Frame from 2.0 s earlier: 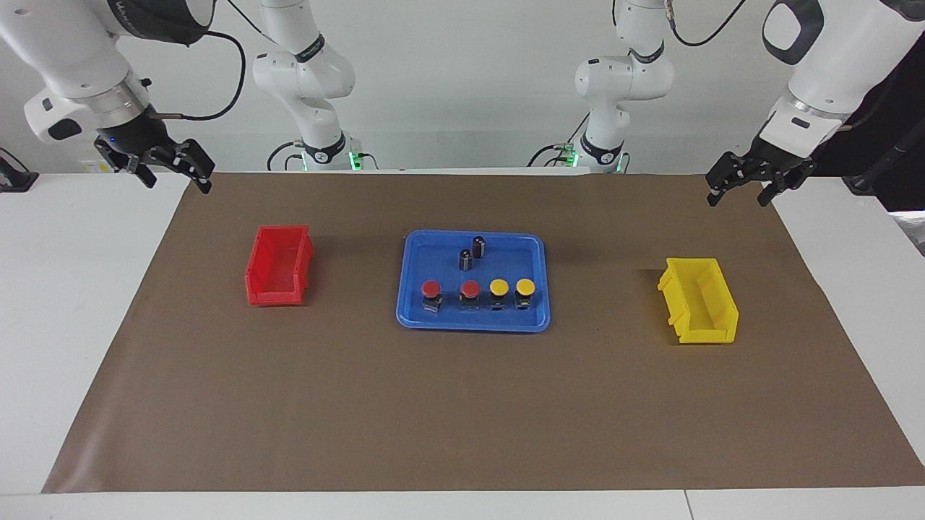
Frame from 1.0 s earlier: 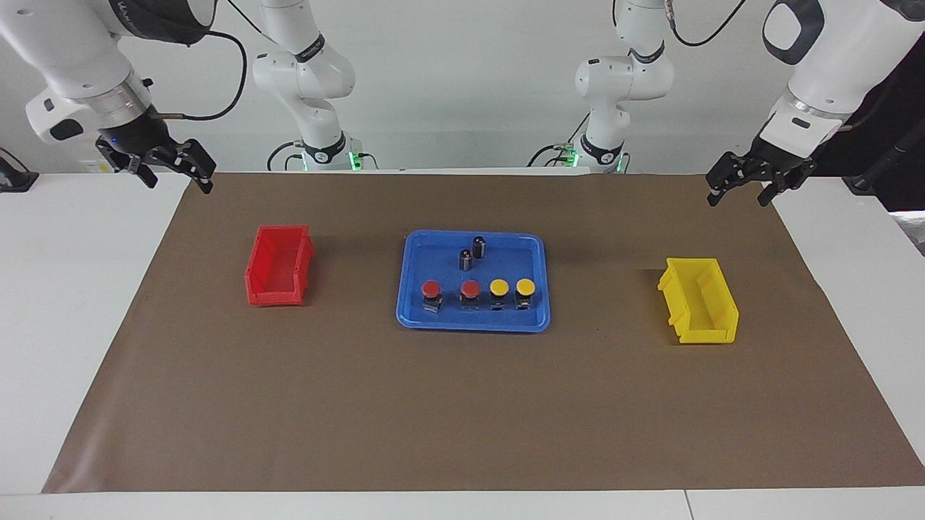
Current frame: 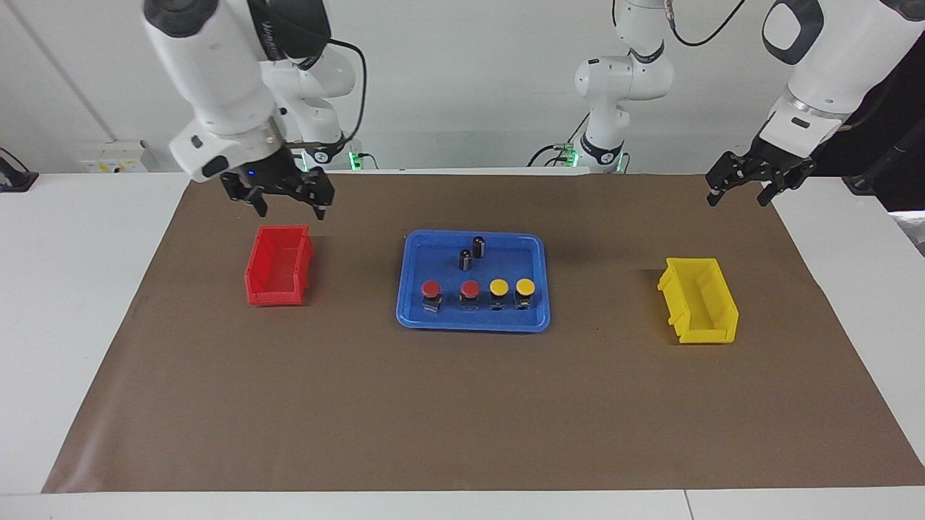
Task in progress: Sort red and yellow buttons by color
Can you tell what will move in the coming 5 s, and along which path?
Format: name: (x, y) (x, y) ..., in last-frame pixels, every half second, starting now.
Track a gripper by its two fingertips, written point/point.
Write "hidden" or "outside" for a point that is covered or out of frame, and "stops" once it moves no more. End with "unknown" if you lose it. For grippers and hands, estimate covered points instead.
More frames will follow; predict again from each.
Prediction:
red push button: (431, 296) (431, 296) (431, 296) (431, 296) (431, 296) (405, 283) (371, 266) (285, 224) (260, 232) (271, 240) (281, 245)
robot's left gripper: (714, 203)/(762, 202) (714, 203)/(762, 202) (714, 203)/(761, 202) (714, 203)/(761, 202) (714, 203)/(761, 202) (711, 203)/(758, 203) (715, 203)/(762, 202) (713, 203)/(761, 202) (651, 219)/(696, 215) (552, 265)/(591, 257) (531, 282)/(563, 275)
robot's right gripper: (267, 213)/(320, 216) (399, 277)/(444, 278) (409, 284)/(447, 285) (410, 288)/(444, 288) (413, 295)/(443, 295) (419, 297)/(438, 297) (394, 281)/(413, 282) (272, 223)/(293, 222) (246, 231)/(266, 229) (261, 242)/(279, 240) (277, 251)/(294, 249)

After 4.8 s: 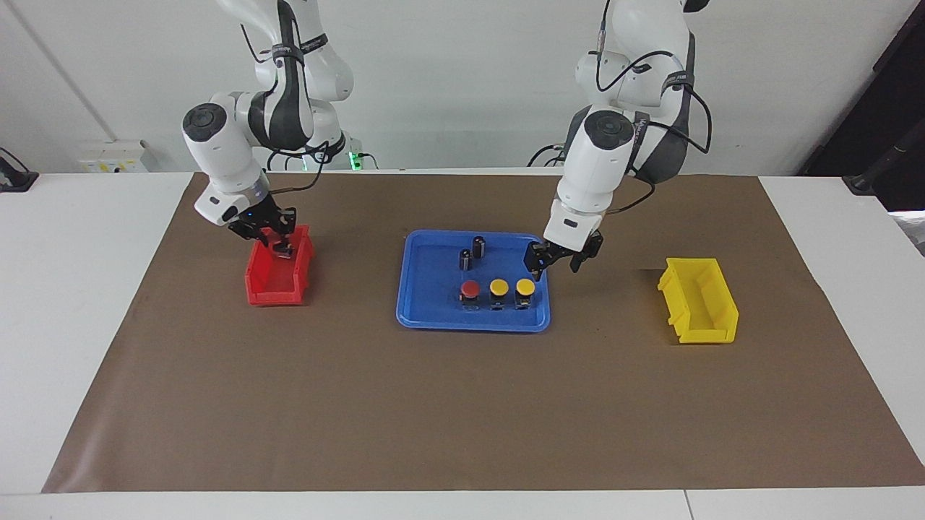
yellow push button: (525, 293) (525, 293) (525, 293) (525, 293) (525, 293) (525, 293) (525, 293) (525, 293) (525, 293) (559, 273) (670, 268)
robot's left gripper: (536, 280)/(571, 272) (522, 290)/(551, 282) (507, 294)/(536, 287) (511, 294)/(539, 286) (515, 291)/(543, 283) (514, 291)/(541, 283) (515, 291)/(538, 284) (513, 290)/(534, 285) (516, 290)/(532, 286) (533, 270)/(550, 265) (676, 259)/(694, 255)
robot's right gripper: (269, 246)/(286, 244) (277, 252)/(294, 249) (271, 252)/(296, 248) (254, 243)/(284, 238) (266, 214)/(300, 210) (315, 209)/(350, 207) (343, 227)/(376, 226) (357, 238)/(391, 237) (361, 240)/(395, 239) (362, 243)/(396, 243) (426, 268)/(459, 269)

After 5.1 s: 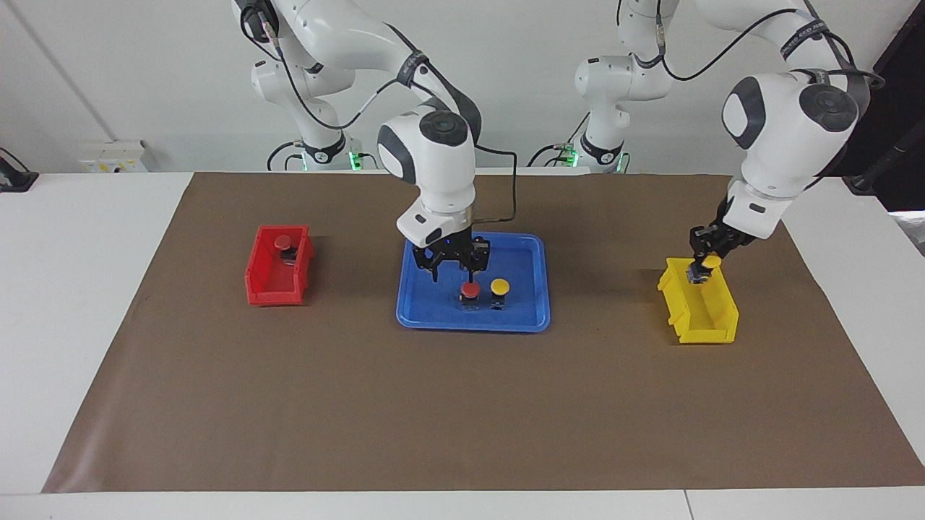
red push button: (470, 295) (470, 295) (469, 295) (464, 296) (394, 275) (301, 253) (269, 253) (275, 264) stops
yellow push button: (704, 269) (709, 279) (696, 288) stops
robot's left gripper: (700, 261)/(718, 257) (704, 270)/(721, 267) (688, 282)/(704, 279) (694, 283)/(710, 280) (692, 283)/(711, 280) (684, 280)/(720, 274) (714, 226)/(760, 221) (694, 225)/(738, 221) (525, 272)/(564, 265) (489, 285)/(527, 277) (484, 291)/(518, 284)
robot's right gripper: (436, 279)/(468, 280) (449, 290)/(480, 290) (453, 292)/(479, 293) (459, 294)/(477, 294) (384, 278)/(404, 278) (284, 242)/(305, 239) (252, 254)/(272, 251) (263, 265)/(281, 263) (262, 267)/(285, 264) (234, 246)/(279, 239) (191, 182)/(243, 181)

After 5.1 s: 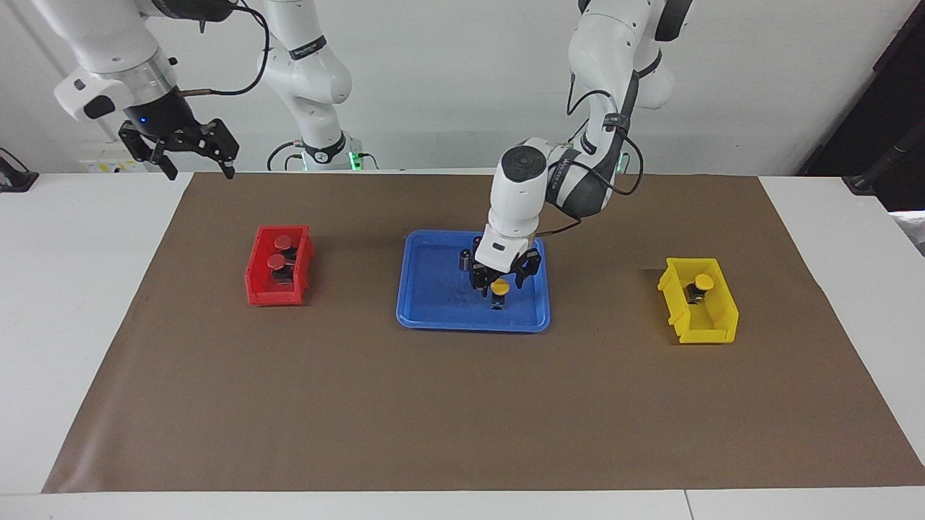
yellow push button: (499, 293) (500, 293) (537, 281) (685, 296) (718, 313) (709, 313) stops
robot's left gripper: (484, 295)/(516, 287) (490, 298)/(507, 294) (527, 284)/(544, 277) (683, 299)/(702, 294) (718, 317)/(735, 311) (705, 320)/(721, 314) (709, 322)/(724, 317) (703, 324)/(718, 318) (701, 324)/(722, 317) (702, 319)/(733, 309) (715, 256)/(761, 252)
robot's right gripper: (177, 176)/(229, 175) (155, 185)/(207, 187) (149, 184)/(201, 186) (153, 182)/(203, 184) (163, 183)/(215, 184) stops

